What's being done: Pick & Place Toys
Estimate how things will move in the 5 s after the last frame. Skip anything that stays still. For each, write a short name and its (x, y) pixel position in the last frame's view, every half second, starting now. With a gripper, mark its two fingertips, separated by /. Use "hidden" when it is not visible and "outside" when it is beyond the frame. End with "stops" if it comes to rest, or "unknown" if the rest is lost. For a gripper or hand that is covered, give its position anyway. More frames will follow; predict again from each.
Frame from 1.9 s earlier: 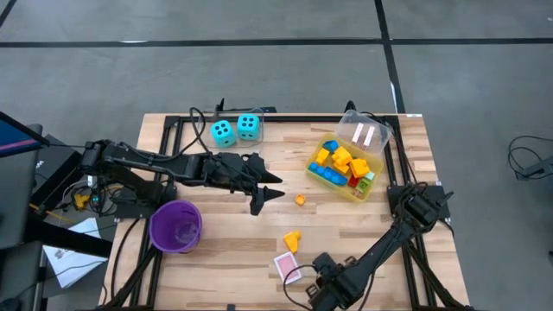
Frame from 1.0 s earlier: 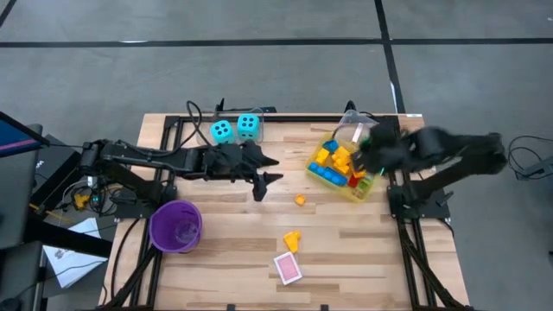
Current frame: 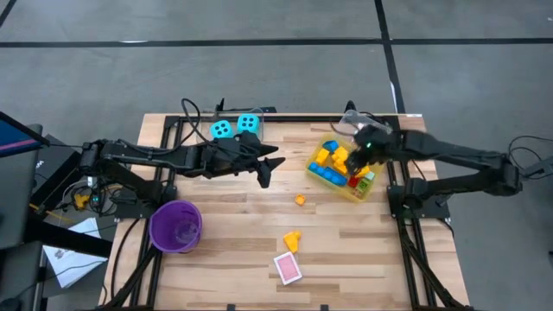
robot's left gripper: (279, 148)/(285, 158) (278, 147)/(285, 157) (278, 145)/(285, 155) (278, 145)/(285, 155) (278, 145)/(285, 155) (282, 142)/(288, 151) (278, 106)/(287, 123) (290, 162)/(295, 179) (300, 186)/(306, 201) (297, 194)/(302, 207) (299, 196)/(302, 204)
robot's right gripper: (350, 157)/(355, 152) (351, 179)/(356, 176) (354, 180)/(359, 177) (353, 179)/(361, 175) (352, 179)/(362, 174) (351, 179)/(360, 174) (348, 178)/(357, 173) (337, 182)/(343, 177) (339, 190)/(342, 183) (343, 191)/(346, 183) (345, 193)/(347, 185)

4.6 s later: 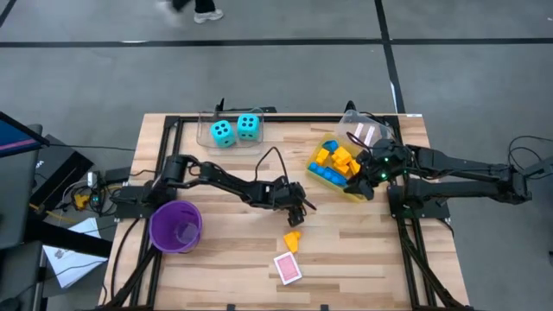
small orange block: hidden hidden (310, 185) (315, 172) (319, 175) (320, 174) (320, 173) (320, 172) hidden hidden hidden
robot's left gripper: (298, 194)/(303, 207) (299, 197)/(303, 203) (309, 186)/(313, 192) (313, 170)/(316, 175) (317, 179)/(320, 181) (318, 180)/(320, 183) (317, 181)/(320, 183) (312, 183)/(315, 188) (298, 179)/(299, 186) (284, 132)/(286, 140) (283, 133)/(285, 141)
robot's right gripper: (344, 191)/(346, 184) (345, 193)/(347, 185) (344, 192)/(344, 183) (337, 183)/(334, 168) (326, 183)/(323, 167) (315, 186)/(313, 170) (314, 182)/(313, 176) (315, 172)/(316, 166) (342, 173)/(345, 171) (348, 177)/(352, 176) (348, 177)/(352, 176)

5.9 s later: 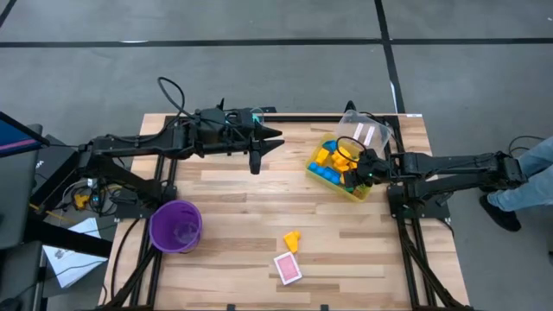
large yellow-orange block: (292, 241) (292, 241) (292, 241) (292, 241) (292, 241) (292, 241) (292, 240) (292, 239) (295, 235) (298, 231) (298, 230)
robot's left gripper: (283, 133)/(285, 141) (286, 156)/(290, 170) (294, 206)/(295, 232) (289, 229)/(298, 252) (289, 228)/(297, 250) (290, 229)/(296, 251) (287, 228)/(294, 251) (290, 225)/(296, 244) (294, 221)/(301, 236) (300, 223)/(306, 235) (296, 219)/(304, 240)
robot's right gripper: (347, 177)/(353, 176) (338, 182)/(343, 181) (335, 194)/(339, 193) (337, 204)/(339, 201) (340, 208)/(341, 204) stops

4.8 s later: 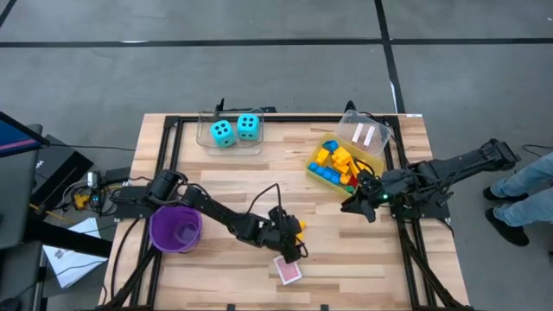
large yellow-orange block: (298, 231) (298, 229) (303, 230) (315, 235) (327, 227) (335, 223) (337, 225) (338, 228) (342, 228) (348, 223) (355, 213)
robot's left gripper: (296, 221)/(304, 242) (293, 221)/(302, 242) (295, 221)/(302, 235) (313, 236)/(319, 247) (330, 226)/(335, 233) (334, 225)/(338, 232) (337, 227)/(339, 233) (338, 229)/(339, 235) (337, 231)/(339, 238) (339, 232)/(336, 242) (339, 185)/(335, 204)
robot's right gripper: (341, 210)/(342, 206) (341, 210)/(342, 206) (341, 210)/(342, 206) (342, 213)/(340, 206) (353, 236)/(347, 227) (346, 234)/(339, 218) (340, 239)/(333, 222) (337, 236)/(333, 227) (339, 237)/(335, 229) (350, 230)/(348, 223) (358, 219)/(360, 213)

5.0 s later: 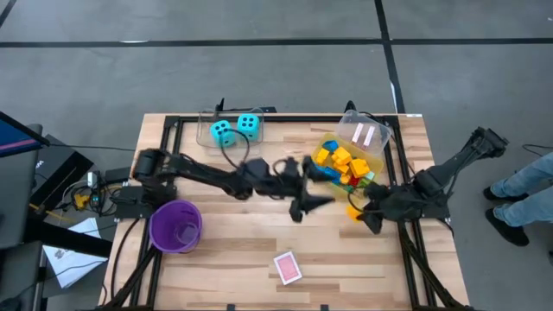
large yellow-orange block: (355, 213) (347, 185) (352, 171) (355, 163) (356, 170) (357, 177) stops
robot's left gripper: (339, 185)/(335, 204) (297, 126)/(300, 148) (263, 121)/(266, 144) (265, 126)/(268, 148) (273, 127)/(276, 148) (279, 132)/(282, 152) (281, 143)/(282, 164) (282, 155)/(282, 178) (262, 135)/(265, 159) (260, 146)/(262, 169) (260, 152)/(260, 175)
robot's right gripper: (358, 219)/(360, 213) (348, 192)/(353, 190) (350, 173)/(356, 173) (357, 168)/(363, 167) (354, 169)/(361, 167) (352, 169)/(363, 167) (347, 166)/(358, 165) (329, 160)/(338, 160) (318, 183)/(322, 183) (308, 223)/(309, 221) (287, 261)/(284, 259)

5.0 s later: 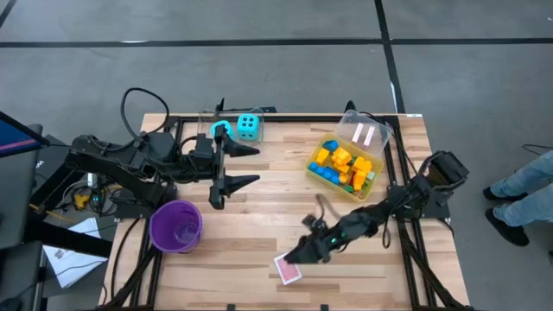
pink playing card deck: (288, 268) (288, 268) (288, 268) (288, 268) (292, 264) (297, 260) (302, 255) stops
robot's left gripper: (260, 152)/(260, 175) (250, 165)/(248, 190) (234, 168)/(231, 192) (235, 170)/(232, 194) (243, 174)/(240, 198) (247, 176)/(245, 200) (247, 174)/(246, 197) (248, 173)/(246, 196) (253, 173)/(252, 196) (257, 175)/(256, 198) (257, 175)/(256, 199)
robot's right gripper: (287, 261)/(284, 259) (277, 274)/(288, 270) (275, 269)/(288, 266) (282, 271)/(295, 267) (290, 267)/(303, 263) (298, 258)/(308, 257) (303, 253)/(311, 251) (307, 250)/(313, 250) (311, 249)/(318, 249) (315, 249)/(321, 248) (313, 250)/(314, 250)

